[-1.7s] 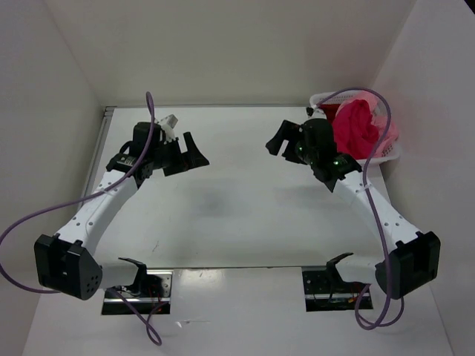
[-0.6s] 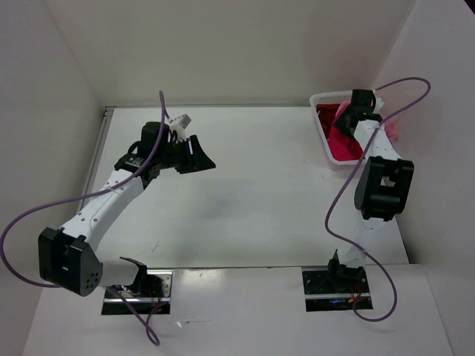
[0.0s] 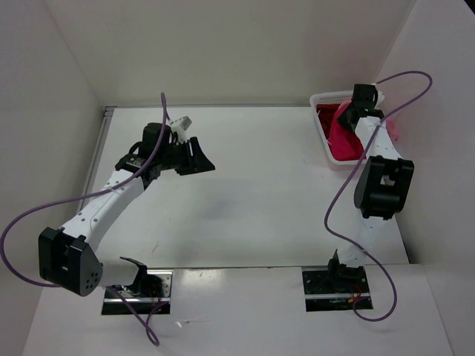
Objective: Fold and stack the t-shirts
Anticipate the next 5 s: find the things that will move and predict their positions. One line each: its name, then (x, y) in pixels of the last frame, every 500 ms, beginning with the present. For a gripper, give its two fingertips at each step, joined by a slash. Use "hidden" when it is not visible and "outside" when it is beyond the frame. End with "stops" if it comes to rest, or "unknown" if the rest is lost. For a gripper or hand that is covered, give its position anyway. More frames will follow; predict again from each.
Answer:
crimson t-shirt: (349, 133) (309, 149) (270, 166) (251, 173) (250, 172) (247, 170) (243, 168) (243, 167) (243, 166) (242, 163) (236, 146)
robot's left gripper: (205, 168)/(214, 167) (199, 137)/(208, 135) (171, 139)/(181, 132) (196, 172)/(206, 168) (225, 209)/(236, 205) (214, 195)/(214, 195) (196, 199)/(203, 195) (205, 206)/(211, 201) (209, 204)/(209, 204) (208, 202)/(208, 202) (173, 110)/(173, 110)
robot's right gripper: (343, 124)/(343, 124) (328, 35)/(328, 35) (277, 102)/(278, 102) (255, 145)/(255, 145) (260, 213)/(269, 214) (257, 221)/(264, 221) (250, 212)/(254, 212) (241, 209)/(246, 209) (230, 212)/(239, 212) (235, 208)/(235, 208) (293, 86)/(293, 86)

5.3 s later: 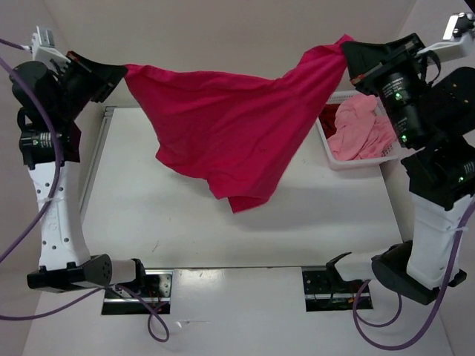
crimson t-shirt: (234, 123) (229, 166) (220, 93) (225, 119) (231, 156) (230, 157) (231, 157) (231, 157) (231, 156) (228, 155) (227, 151)
robot's left gripper: (126, 67)/(126, 67) (149, 100)/(149, 100) (125, 53)/(125, 53) (152, 146)/(152, 146) (154, 191)/(154, 191) (154, 192)/(157, 188) (156, 215)/(160, 208) (163, 211)/(163, 211) (151, 200)/(151, 200) (150, 174)/(150, 174) (155, 163)/(155, 163)
robot's right gripper: (341, 41)/(341, 41) (286, 79)/(286, 79) (300, 24)/(300, 24) (288, 167)/(288, 167) (289, 203)/(289, 203) (287, 182)/(287, 182) (289, 192)/(289, 192) (288, 192)/(288, 192) (293, 203)/(293, 203) (286, 164)/(286, 164) (286, 137)/(286, 137)

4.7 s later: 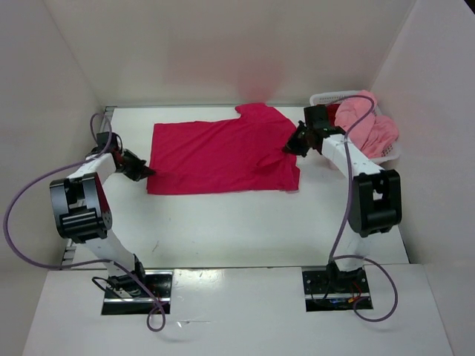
crimson t-shirt: (228, 154) (227, 149) (227, 149) (227, 149) (227, 149) (225, 151) (223, 164) (222, 172) stops
robot's left gripper: (154, 172)/(154, 172) (156, 162)/(156, 162) (150, 153)/(154, 144) (157, 182)/(160, 176) (159, 186)/(162, 179) (158, 180)/(158, 180) (146, 201)/(146, 201) (139, 206)/(145, 192) (144, 145)/(149, 138) (140, 151)/(148, 144) (146, 144)/(148, 143)
robot's right gripper: (284, 149)/(284, 149) (286, 137)/(286, 137) (290, 145)/(293, 147) (281, 174)/(282, 174) (282, 177)/(290, 179) (289, 179)/(289, 179) (300, 195)/(300, 195) (295, 189)/(303, 194) (271, 150)/(271, 150) (264, 138)/(264, 138) (256, 129)/(261, 132)

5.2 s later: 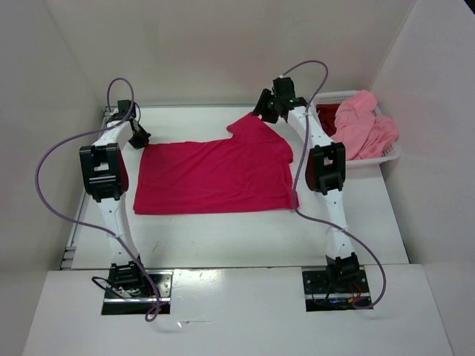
crimson t-shirt: (222, 172) (222, 172) (221, 171) (220, 171) (221, 171) (221, 171) (221, 171) (220, 172) (217, 177) (217, 183) (220, 189)
robot's left gripper: (146, 146)/(146, 146) (142, 146)/(142, 146) (143, 141)/(143, 141) (150, 144)/(150, 144) (151, 142)/(151, 142) (151, 142)/(151, 142) (148, 140)/(148, 140) (144, 143)/(144, 143) (145, 148)/(145, 148) (139, 159)/(139, 159) (134, 183)/(138, 177)
robot's right gripper: (252, 115)/(261, 120) (251, 117)/(263, 122) (247, 115)/(251, 118) (250, 110)/(261, 116) (248, 114)/(254, 118) (249, 119)/(249, 119) (259, 116)/(259, 116) (259, 120)/(259, 120) (264, 140)/(264, 140) (279, 163)/(279, 163) (287, 191)/(289, 192)

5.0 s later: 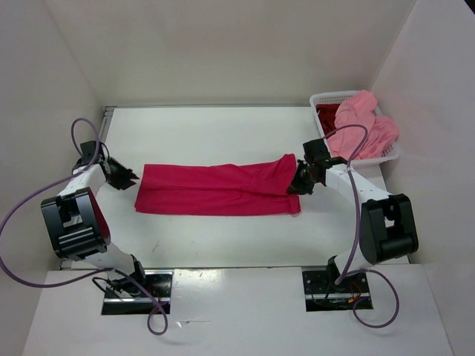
crimson t-shirt: (220, 189) (220, 189) (219, 189) (219, 189) (218, 191) (217, 192) (217, 193) (212, 187) stops
robot's left gripper: (135, 182)/(138, 178) (160, 163)/(163, 161) (160, 174)/(162, 172) (157, 176)/(158, 174) (156, 174)/(157, 172) (172, 166)/(174, 163) (224, 179)/(228, 177) (212, 173)/(216, 170) (205, 170)/(209, 166) (216, 164)/(221, 160) (205, 165)/(209, 161)
robot's right gripper: (288, 191)/(288, 191) (268, 162)/(269, 162) (249, 178)/(258, 179) (258, 180)/(258, 180) (248, 212)/(249, 212) (262, 185)/(264, 185) (266, 185)/(278, 187) (273, 195)/(273, 195) (271, 205)/(280, 206) (279, 162)/(286, 166) (283, 165)/(283, 165)

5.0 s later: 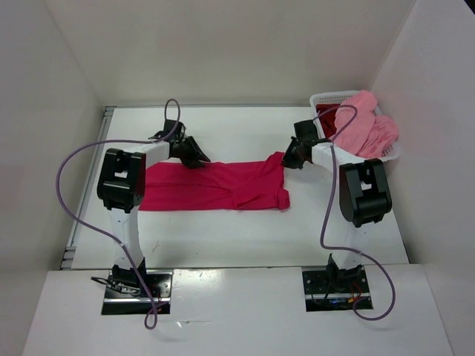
crimson t-shirt: (211, 185) (208, 184) (205, 183) (201, 179) (192, 158) (190, 156) (195, 159) (221, 169) (237, 176) (237, 178) (235, 165)
robot's left gripper: (205, 165)/(209, 161) (199, 165)/(203, 160) (201, 151)/(202, 151) (199, 160)/(201, 159) (185, 157)/(192, 151) (167, 153)/(173, 148) (165, 160)/(171, 156) (191, 194)/(201, 189) (203, 232)/(214, 229) (211, 236)/(211, 236) (207, 202)/(207, 202)
robot's right gripper: (283, 165)/(283, 165) (284, 174)/(292, 179) (262, 179)/(262, 179) (248, 166)/(248, 166) (232, 138)/(242, 142) (183, 198)/(194, 200) (195, 194)/(195, 194) (252, 206)/(264, 211) (266, 223)/(276, 229) (264, 236)/(264, 236) (263, 208)/(263, 208)

